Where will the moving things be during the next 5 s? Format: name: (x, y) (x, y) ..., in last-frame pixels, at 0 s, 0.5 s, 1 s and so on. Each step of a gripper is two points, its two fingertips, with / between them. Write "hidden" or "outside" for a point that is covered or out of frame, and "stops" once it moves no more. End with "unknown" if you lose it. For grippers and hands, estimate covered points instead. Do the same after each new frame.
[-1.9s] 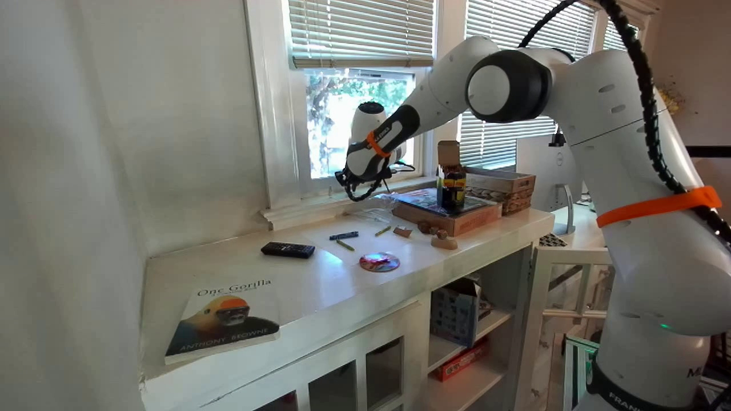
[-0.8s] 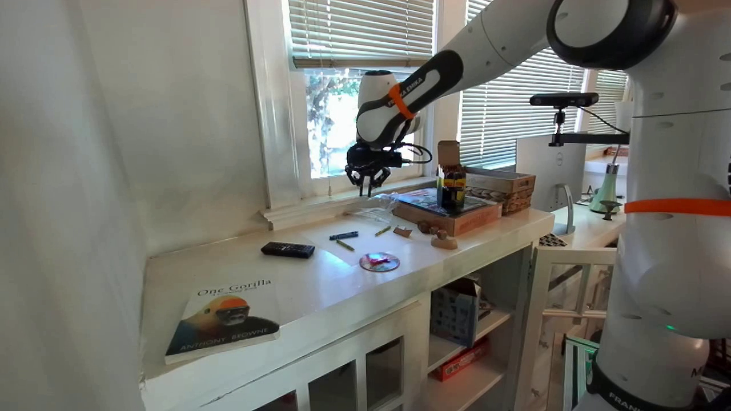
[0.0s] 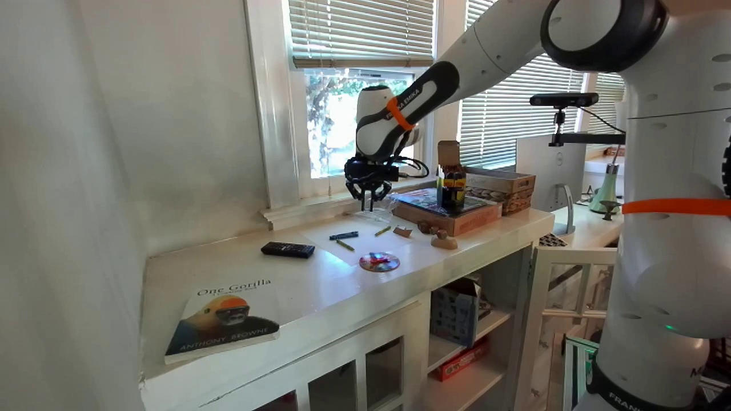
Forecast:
gripper: (371, 210)/(364, 210) (364, 217)/(358, 216) (366, 222)/(360, 221) (370, 219)/(364, 218) (374, 211)/(368, 210) (378, 209)/(372, 208) (379, 212)/(373, 211) (384, 212)/(378, 212) (386, 212)/(380, 211) (385, 209)/(365, 207) (383, 203)/(358, 205)

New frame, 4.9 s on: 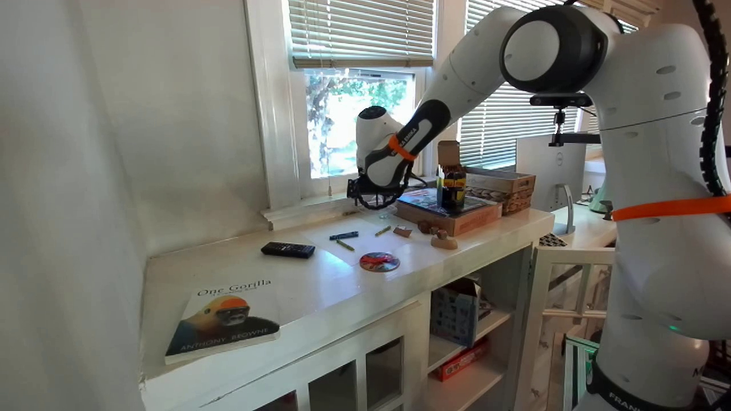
clear plastic bag: (375, 210) (375, 210) (375, 210) (375, 210) (375, 211) (375, 211) (375, 210) (376, 209) (372, 201) (368, 195) (363, 193)
gripper: (383, 203)/(357, 204) (390, 199)/(366, 208) (389, 192)/(368, 207) (392, 196)/(373, 213) (392, 203)/(375, 221) (394, 202)/(379, 220) (394, 208)/(388, 216) (388, 207)/(387, 207) (385, 193)/(384, 193) (380, 180)/(380, 180) (377, 179)/(376, 179)

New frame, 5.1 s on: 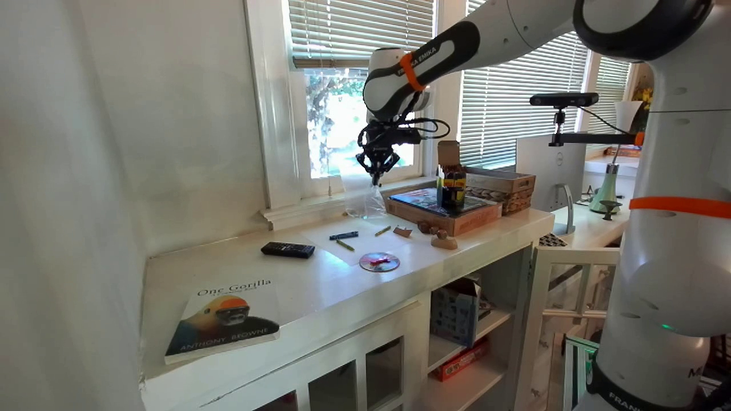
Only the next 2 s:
gripper: (376, 184)/(376, 184) (377, 198)/(375, 198) (378, 183)/(360, 184) (380, 166)/(351, 166) (387, 163)/(357, 164)

